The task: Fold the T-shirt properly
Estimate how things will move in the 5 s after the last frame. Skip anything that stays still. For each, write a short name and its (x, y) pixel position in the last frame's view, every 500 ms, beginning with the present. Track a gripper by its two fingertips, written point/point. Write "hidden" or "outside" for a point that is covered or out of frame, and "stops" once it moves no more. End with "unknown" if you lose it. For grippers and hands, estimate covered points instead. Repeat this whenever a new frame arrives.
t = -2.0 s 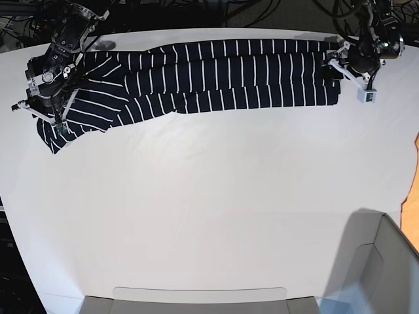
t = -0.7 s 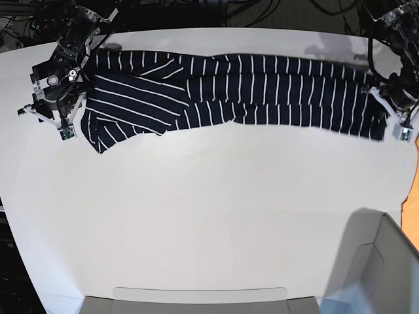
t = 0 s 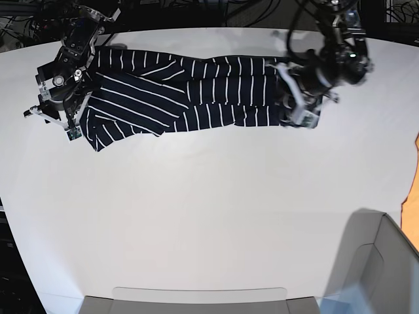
navy white-striped T-shirt: (195, 94) (190, 94) (188, 94) (188, 94) (188, 94) (188, 94) (189, 94) (211, 99) (214, 102) (212, 105) (209, 108)
left gripper: (48, 122)/(75, 122) (48, 122)/(75, 123) (45, 119)/(73, 120) (34, 107)/(65, 109) (62, 105)/(77, 101) (69, 97)/(87, 92) (89, 102)/(99, 98) (125, 109)/(128, 105) (146, 119)/(149, 116) (165, 131)/(168, 127) (183, 142)/(187, 138)
right gripper: (281, 100)/(280, 96) (244, 99)/(243, 95) (231, 99)/(229, 91) (242, 97)/(237, 87) (247, 92)/(241, 82) (246, 82)/(241, 74) (246, 83)/(241, 75) (246, 83)/(241, 75) (262, 79)/(257, 70) (282, 73)/(278, 65) (302, 67)/(299, 60)

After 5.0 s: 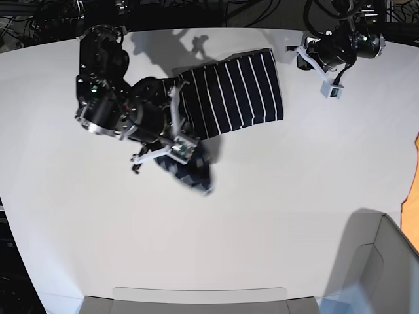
navy white-striped T-shirt: (209, 108) (211, 108) (213, 108) (212, 108) (209, 108) (209, 108) (209, 108) (210, 107) (212, 105) (219, 102) (227, 98)
left gripper: (183, 142)/(187, 138) (196, 132)/(199, 128) (209, 122)/(211, 118) (211, 121)/(214, 117) (217, 118)/(221, 115) (217, 117)/(221, 114) (216, 114)/(220, 111) (221, 110)/(224, 106) (244, 100)/(246, 96) (265, 90)/(267, 86) (276, 84)/(278, 80)
right gripper: (302, 67)/(299, 60) (306, 66)/(303, 59) (311, 65)/(308, 58) (308, 70)/(304, 62) (304, 72)/(301, 64) stops

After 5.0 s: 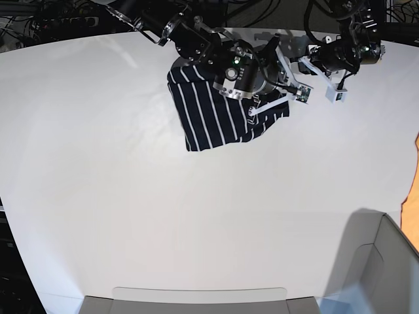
navy white-striped T-shirt: (227, 98) (225, 101) (221, 104) (240, 105) (256, 107) (263, 109) (270, 111) (276, 114) (280, 119) (298, 139) (324, 152)
left gripper: (276, 84)/(278, 80) (230, 134)/(248, 118) (134, 145)/(151, 134) (175, 112)/(183, 88) (212, 84)/(213, 49) (211, 94)/(215, 62) (200, 112)/(208, 89) (175, 128)/(188, 113) (96, 130)/(117, 126) (100, 130)/(124, 126) (102, 125)/(126, 120)
right gripper: (304, 72)/(301, 64) (305, 73)/(302, 65) (240, 94)/(237, 88) (274, 95)/(272, 90) (309, 113)/(307, 108) (318, 129)/(315, 125) (312, 113)/(310, 108) (293, 97)/(290, 93) (218, 84)/(215, 80) (295, 100)/(291, 96) (331, 136)/(327, 133)

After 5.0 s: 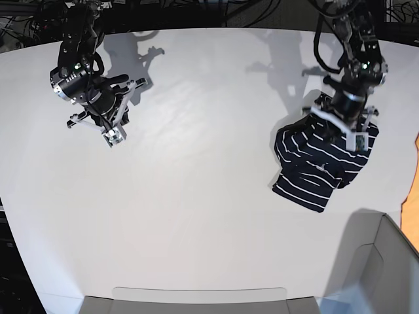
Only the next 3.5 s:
left gripper: (102, 125)/(126, 120) (103, 113)/(126, 107) (118, 86)/(136, 82) (133, 59)/(145, 56) (145, 37)/(153, 35) outside outside outside
right gripper: (331, 136)/(327, 133) (342, 151)/(338, 149) (346, 118)/(342, 116) (350, 84)/(346, 83) (353, 58)/(349, 57) outside outside outside

